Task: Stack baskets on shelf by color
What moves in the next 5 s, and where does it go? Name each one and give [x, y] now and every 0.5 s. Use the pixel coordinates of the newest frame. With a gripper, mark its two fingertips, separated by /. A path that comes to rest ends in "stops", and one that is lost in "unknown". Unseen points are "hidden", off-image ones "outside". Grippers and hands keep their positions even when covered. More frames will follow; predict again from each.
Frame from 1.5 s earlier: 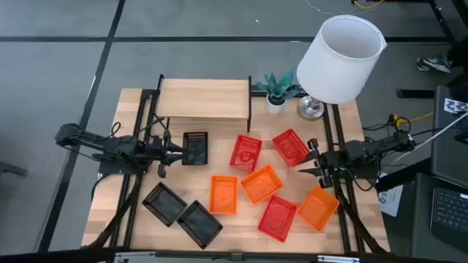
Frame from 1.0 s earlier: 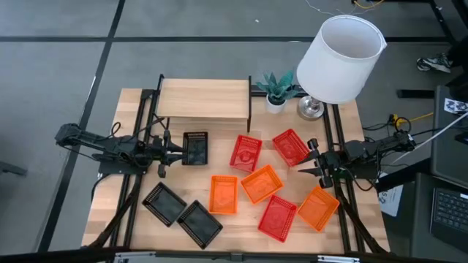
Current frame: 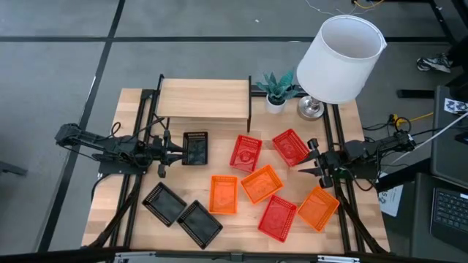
robot's left gripper: [188, 151]/[188, 156] [188, 151]/[188, 156] [188, 151]/[188, 156] [188, 150]/[188, 155] [184, 145]/[184, 150] [183, 143]/[183, 148] [183, 143]/[183, 148] [183, 143]/[183, 148] [178, 136]/[178, 140] [197, 155]/[196, 160] [199, 164]/[199, 169]
robot's right gripper: [298, 171]/[296, 165] [300, 171]/[297, 165] [300, 170]/[298, 165] [304, 167]/[301, 162] [304, 168]/[301, 162] [304, 167]/[301, 162] [306, 163]/[303, 157] [317, 150]/[314, 144] [309, 153]/[307, 147] [303, 157]/[301, 150] [302, 157]/[300, 151]

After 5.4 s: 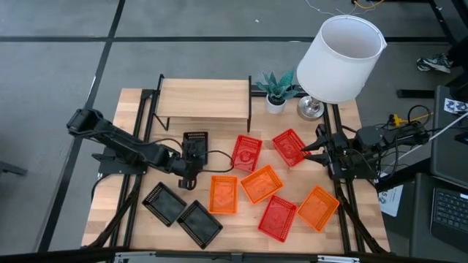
black plastic basket: [195, 148] [195, 148] [197, 149] [199, 150] [201, 145] [181, 111] [180, 101] [177, 95] [175, 94] stops
robot's left gripper: [200, 162]/[199, 167] [199, 163]/[199, 168] [201, 166]/[201, 169] [203, 168]/[203, 168] [201, 164]/[201, 164] [185, 130]/[185, 130] [180, 118]/[180, 118] [178, 112]/[178, 112] [177, 111]/[177, 111] [175, 106]/[175, 110] [170, 104]/[170, 108]

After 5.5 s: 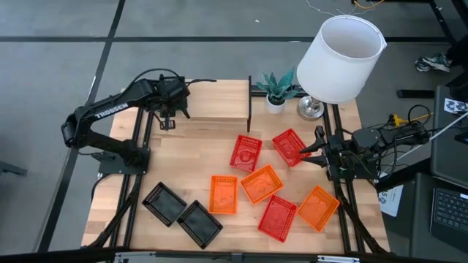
red plastic basket: [291, 148] [291, 148] [291, 148] [291, 148] [291, 148] [291, 148] [291, 148] [292, 148] [294, 148] [296, 148] [275, 126]
robot's left gripper: [172, 105]/[172, 109] [174, 100]/[175, 105] [184, 132]/[186, 136] [196, 159]/[197, 163] [209, 158]/[209, 164] [199, 161]/[199, 169] [197, 152]/[199, 160] [196, 149]/[197, 157] [188, 151]/[190, 159] [181, 140]/[184, 149] [182, 139]/[184, 147]
robot's right gripper: [300, 160]/[298, 153] [300, 160]/[298, 154] [300, 160]/[298, 154] [300, 160]/[298, 154] [295, 163]/[293, 153] [287, 164]/[286, 154] [301, 168]/[300, 158] [299, 166]/[297, 157] [302, 166]/[300, 157] [301, 163]/[301, 163] [280, 165]/[280, 165]

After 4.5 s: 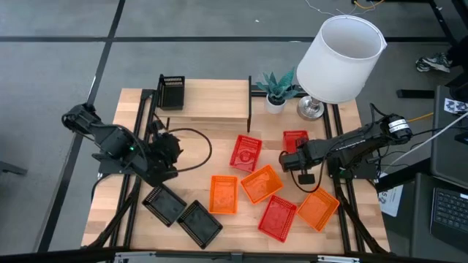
red plastic basket: [296, 148] [275, 126] [253, 104] [236, 88] [236, 91] [236, 94] stops
robot's left gripper: [181, 140]/[184, 149] [182, 139]/[184, 147] [174, 132]/[178, 139] [181, 139]/[184, 146] [184, 143]/[187, 149] [184, 143]/[187, 150] [184, 143]/[187, 150] [183, 143]/[187, 150] [185, 145]/[189, 152] stops
robot's right gripper: [301, 163]/[301, 163] [280, 165]/[280, 165] [247, 115]/[248, 115] [236, 109]/[236, 109] [236, 113]/[236, 113] [238, 111]/[238, 109] [235, 110]/[236, 107] [231, 112]/[232, 109] [251, 149]/[251, 146] [274, 183]/[273, 180] [280, 199]/[279, 196]

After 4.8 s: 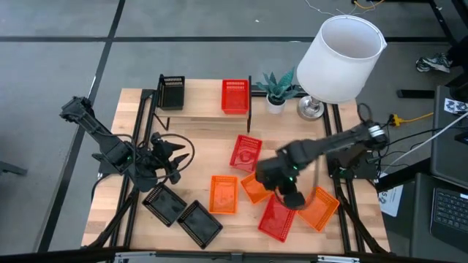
orange plastic basket: [223, 194] [223, 194] [223, 194] [223, 194] [222, 190] [217, 180] [213, 173] stops
robot's left gripper: [187, 147]/[190, 154] [189, 144]/[192, 150] [215, 165]/[215, 173] [220, 183]/[219, 190] [224, 189]/[224, 196] [215, 165]/[217, 171] [225, 166]/[227, 174] [214, 191]/[212, 199] [212, 187]/[211, 195] [212, 184]/[210, 192] [211, 185]/[210, 190]
robot's right gripper: [283, 196]/[282, 193] [272, 190]/[272, 187] [268, 167]/[269, 164] [265, 171]/[266, 169] [266, 171]/[266, 169] [266, 171]/[266, 169] [266, 172]/[267, 170] [267, 175]/[267, 173] stops

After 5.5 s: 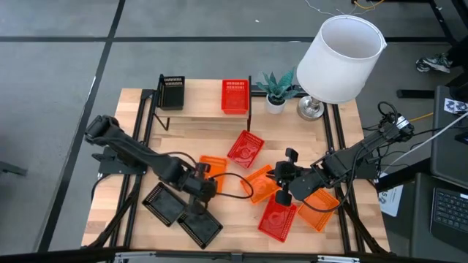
orange plastic basket: [211, 175] [198, 123] [200, 90] [200, 94] stops
robot's left gripper: [209, 194]/[209, 194] [198, 137]/[198, 137] [201, 107]/[201, 107] [201, 109]/[201, 109] [204, 112]/[204, 112] [203, 107]/[203, 111] [204, 108]/[204, 114] [205, 106]/[205, 112] [222, 134]/[221, 141] [235, 154]/[233, 160] [239, 160]/[237, 165]
robot's right gripper: [267, 176]/[267, 174] [267, 176]/[267, 174] [267, 176]/[267, 174] [267, 176]/[267, 174] [267, 176]/[267, 174] [267, 176]/[267, 174] [267, 176]/[267, 174] [267, 176]/[267, 174] [267, 176]/[268, 174] [279, 181]/[280, 179] [280, 184]/[281, 182]

